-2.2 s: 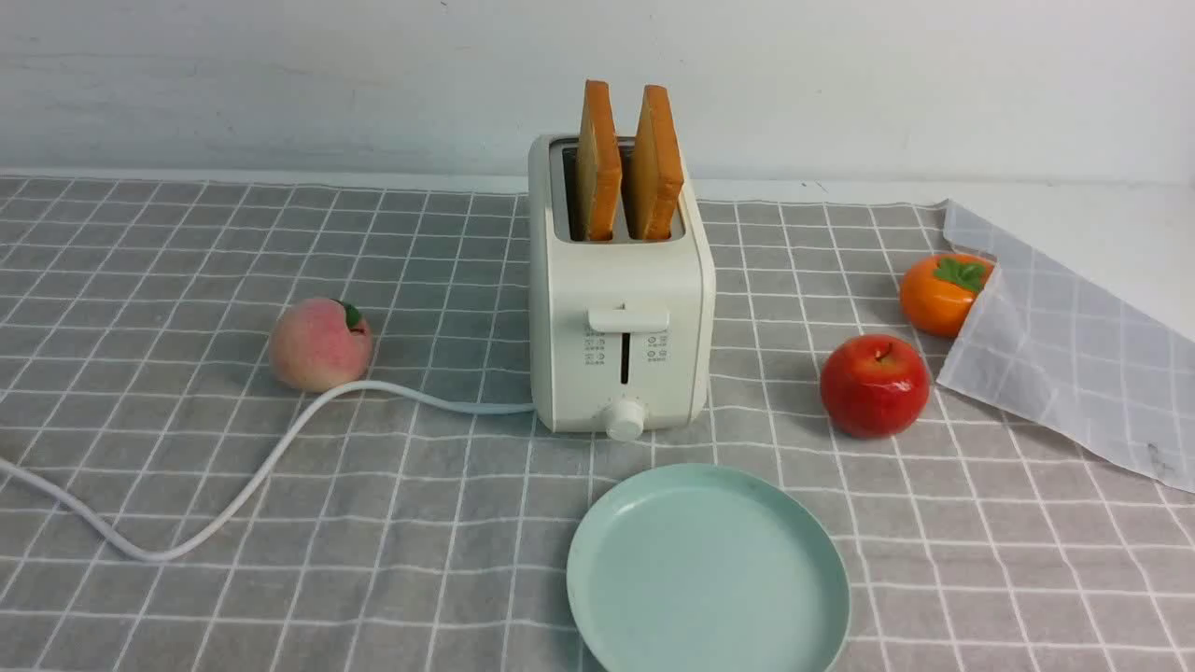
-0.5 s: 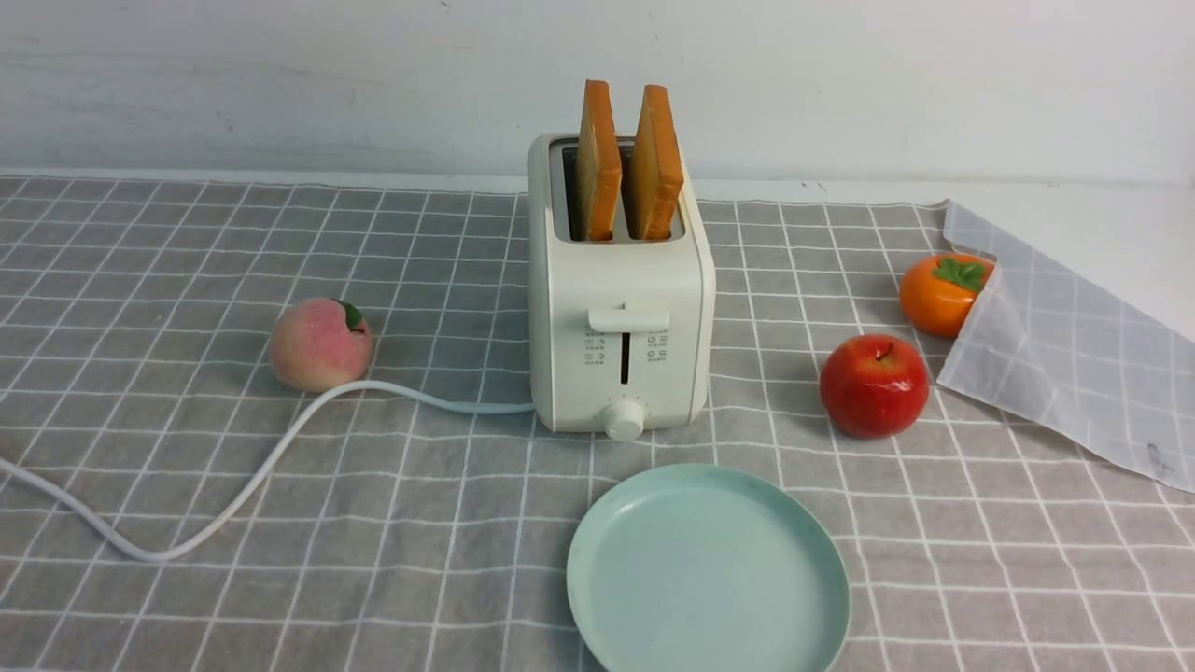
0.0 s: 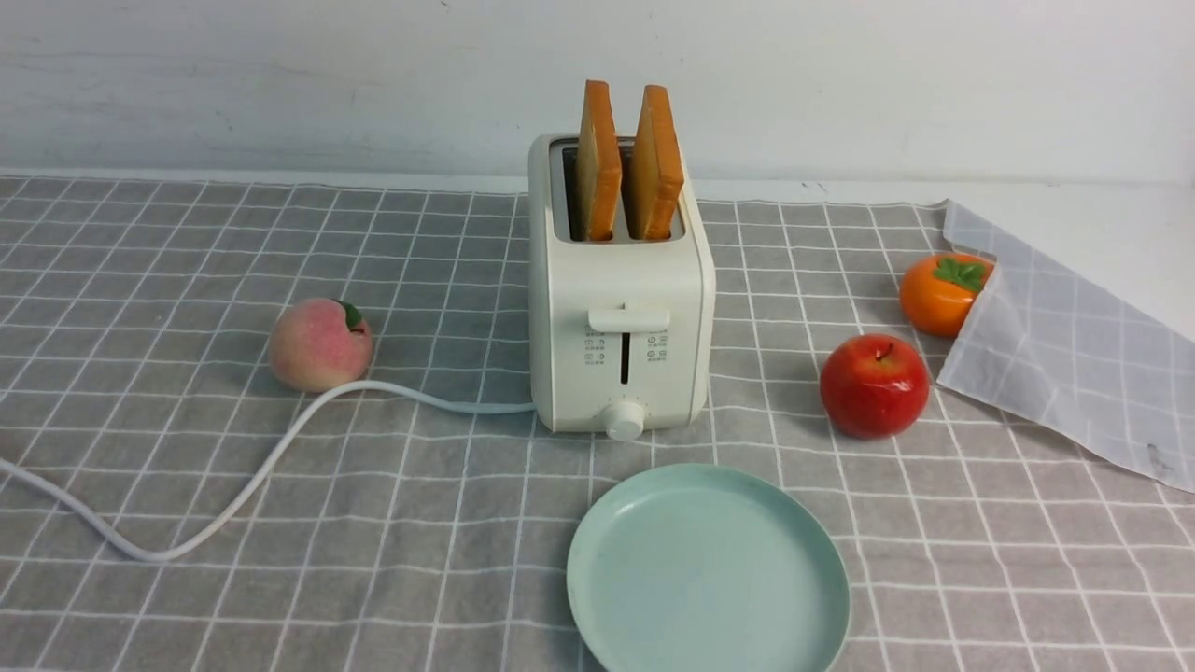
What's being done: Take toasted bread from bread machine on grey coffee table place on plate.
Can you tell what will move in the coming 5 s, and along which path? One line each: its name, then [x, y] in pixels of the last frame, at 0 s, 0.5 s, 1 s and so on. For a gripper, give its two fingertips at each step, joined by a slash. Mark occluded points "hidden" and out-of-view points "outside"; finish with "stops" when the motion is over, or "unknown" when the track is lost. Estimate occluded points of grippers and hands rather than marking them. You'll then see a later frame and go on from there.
toast slice: [654, 166] [654, 166] [654, 166] [654, 166] [654, 166] [710, 120] [851, 4] [790, 474] [680, 513] [637, 552] [648, 563]
pale green plate: [708, 575] [708, 575] [708, 575] [708, 575] [708, 575] [708, 575] [708, 575] [708, 575] [667, 569] [642, 566] [642, 566]
robot's left gripper: outside outside [206, 341]/[243, 312] [480, 429]/[519, 424] [481, 502]/[520, 505] [480, 502]/[520, 505] [481, 488]/[521, 490] [480, 426]/[520, 426] [481, 439]/[521, 439] [481, 440]/[521, 440] [509, 174]/[548, 165]
robot's right gripper: outside outside [1162, 422]/outside [892, 224]/[937, 226] [660, 138]/[727, 148] [654, 190]/[687, 191] outside [823, 436]/[841, 430] [677, 497]/[693, 499] [674, 501]/[722, 503] [932, 374]/[1002, 372]

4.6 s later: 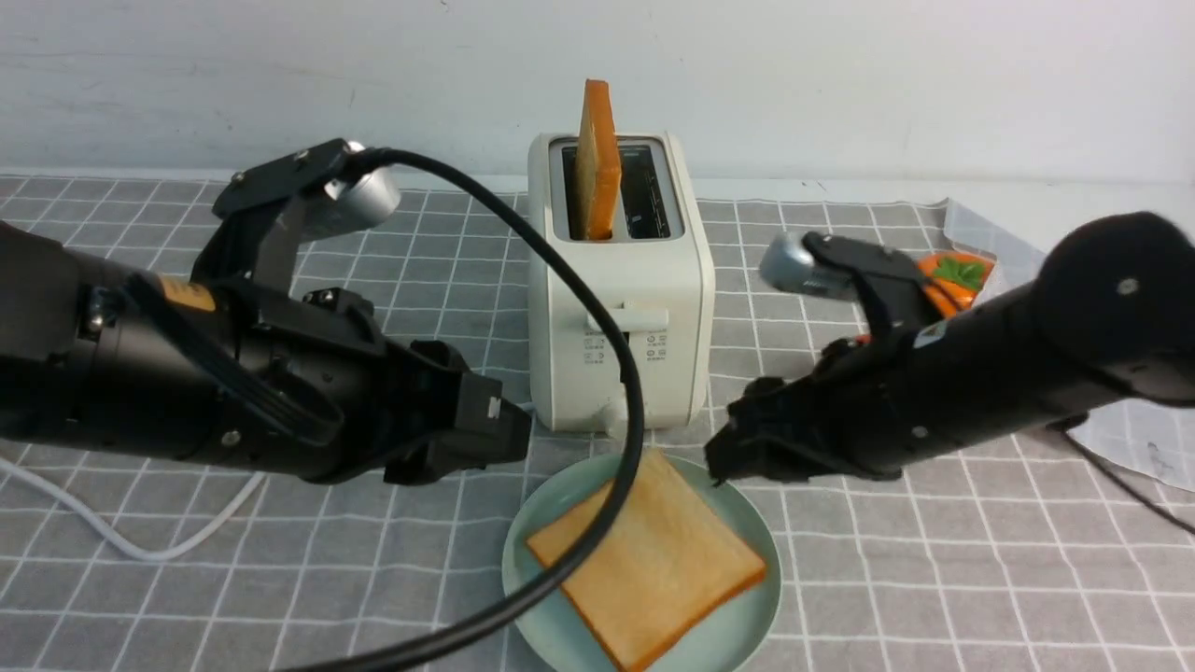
toast slice: [597, 164] [597, 164] [597, 164] [594, 164] [477, 66] [441, 244] [507, 446] [571, 511] [618, 558] stops
robot's left gripper: [484, 439]/[523, 439] [536, 100]/[576, 89] [555, 92]/[620, 85] [587, 161]/[642, 155] [514, 16]/[529, 14] [209, 66]/[231, 66] [631, 425]/[645, 420] [580, 472]/[635, 458] [350, 417]/[447, 414] [360, 456]/[360, 456] outside
robot's right gripper: [709, 466]/[767, 464] [945, 358]/[1015, 356] [956, 399]/[1024, 396] [961, 409]/[1029, 404] [963, 410]/[1031, 404] [961, 416]/[1028, 411] [957, 413]/[1022, 409] [968, 416]/[1023, 409] [1034, 355]/[1034, 355] [1160, 494]/[1161, 494] [1189, 641]/[1190, 641]

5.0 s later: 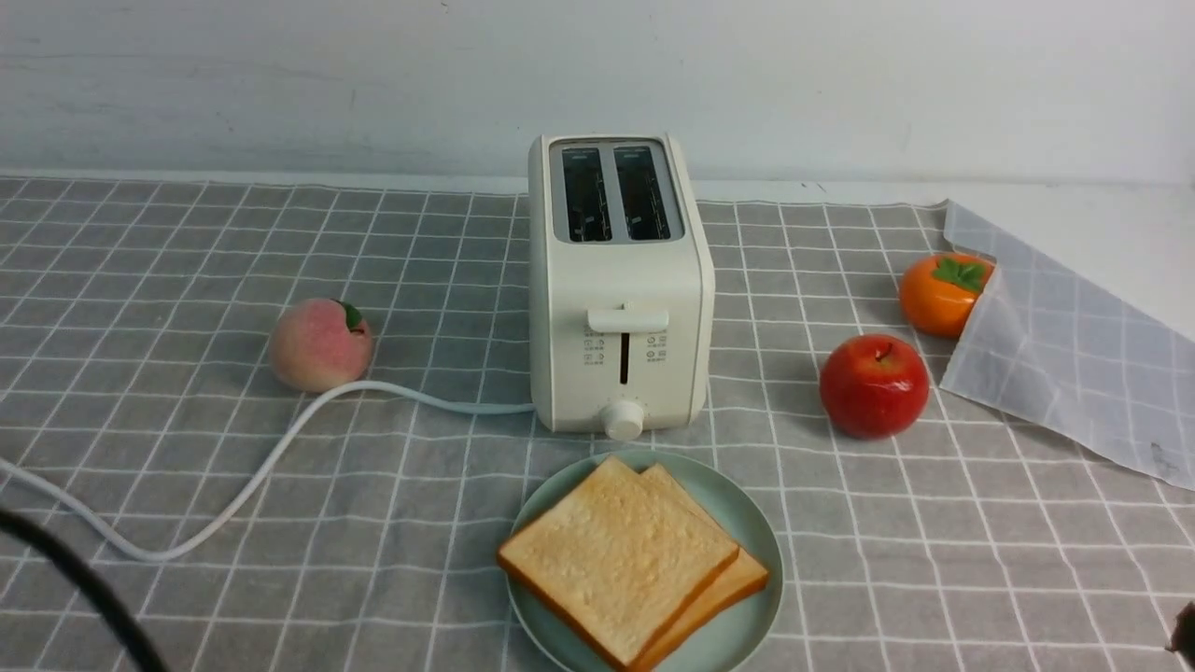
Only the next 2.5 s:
robot's left gripper: outside [65, 657]/[65, 657] outside outside stops
robot's right gripper: [1189, 641]/[1190, 641] [1184, 652]/[1188, 651] [1183, 653]/[1187, 653] [1181, 654]/[1188, 653] [1179, 654]/[1190, 653] outside

